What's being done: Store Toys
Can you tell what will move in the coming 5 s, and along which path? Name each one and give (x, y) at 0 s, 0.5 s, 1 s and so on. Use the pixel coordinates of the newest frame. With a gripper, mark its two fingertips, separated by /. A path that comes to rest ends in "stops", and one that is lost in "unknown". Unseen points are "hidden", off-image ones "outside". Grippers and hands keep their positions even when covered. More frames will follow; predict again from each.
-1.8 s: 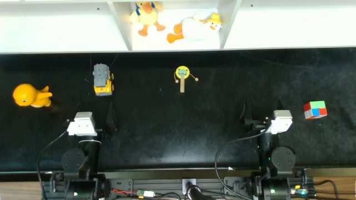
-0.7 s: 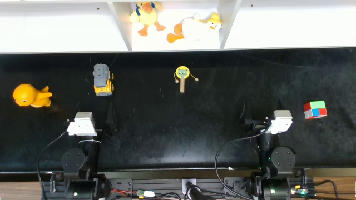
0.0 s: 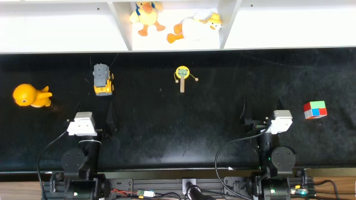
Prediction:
left gripper: (79, 102)/(112, 101) (80, 102)/(113, 101) (74, 109)/(107, 107) (53, 118)/(86, 115) (30, 125)/(63, 122) (9, 124)/(37, 119) (4, 113)/(24, 110) (14, 101)/(30, 106) (24, 90)/(36, 101) (25, 84)/(34, 99) (21, 83)/(26, 98)

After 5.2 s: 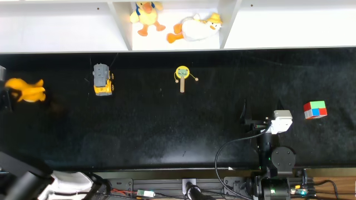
orange rubber duck toy: (25, 91) (16, 58) (22, 46) (24, 45) (23, 42) (22, 40) (23, 38) (25, 35) (26, 33) (26, 31) (25, 29)
left gripper: (17, 80)/(21, 95) (6, 47)/(11, 64) (16, 34)/(20, 50) (19, 31)/(23, 46) (17, 29)/(22, 45) (16, 27)/(21, 42) (16, 26)/(22, 41) (18, 23)/(24, 38) (20, 20)/(27, 35) (19, 17)/(33, 31) (18, 15)/(38, 28)

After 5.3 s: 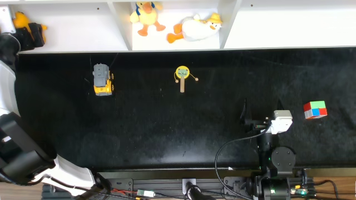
yellow and grey toy truck: (103, 80) (103, 80) (103, 80) (103, 80) (103, 79) (103, 79) (103, 78) (98, 68) (94, 56) (96, 36) (96, 28)
left gripper: (18, 13)/(41, 26) (16, 26)/(43, 35) (31, 68)/(61, 68) (78, 87)/(106, 84) (83, 84)/(107, 82) (88, 80)/(108, 80) (93, 77)/(108, 78) (88, 67)/(103, 68) (84, 55)/(99, 56) (86, 35)/(100, 37) (87, 27)/(101, 29)

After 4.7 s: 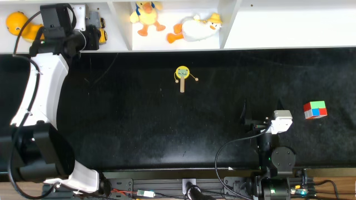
left gripper: (87, 27)/(101, 29) (87, 27)/(101, 29) (86, 29)/(101, 32) (83, 29)/(103, 31) (79, 28)/(107, 30) (77, 32)/(107, 33) (80, 70)/(109, 70) (83, 93)/(114, 93) (84, 93)/(116, 95) (84, 101)/(117, 103) (84, 101)/(117, 104)

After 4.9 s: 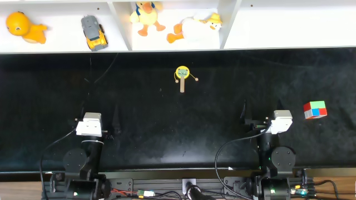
yellow rattle drum with wooden handle: (183, 77) (183, 77) (183, 77) (183, 77) (183, 77) (183, 77) (183, 77) (183, 77) (183, 77) (183, 77) (210, 76)
right gripper: (246, 99)/(279, 99) (246, 99)/(279, 100) (241, 101)/(273, 105) (211, 98)/(241, 100) (180, 95)/(210, 96) (169, 90)/(197, 92) (169, 85)/(196, 88) (171, 84)/(194, 86) (178, 84)/(187, 85) (180, 85)/(185, 85) (207, 85)/(212, 85)

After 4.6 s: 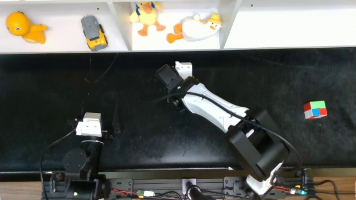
yellow rattle drum with wooden handle: (183, 77) (216, 75) (250, 74) (258, 61) (250, 39) (245, 27) stops
right gripper: (180, 85)/(185, 85) (214, 85)/(218, 85) (247, 85)/(252, 84) (255, 71)/(262, 71) (246, 50)/(257, 48) (242, 47)/(258, 45) (246, 74)/(270, 72) (255, 87)/(282, 88) (268, 92)/(295, 98) (284, 104)/(311, 112) (301, 121)/(329, 129)

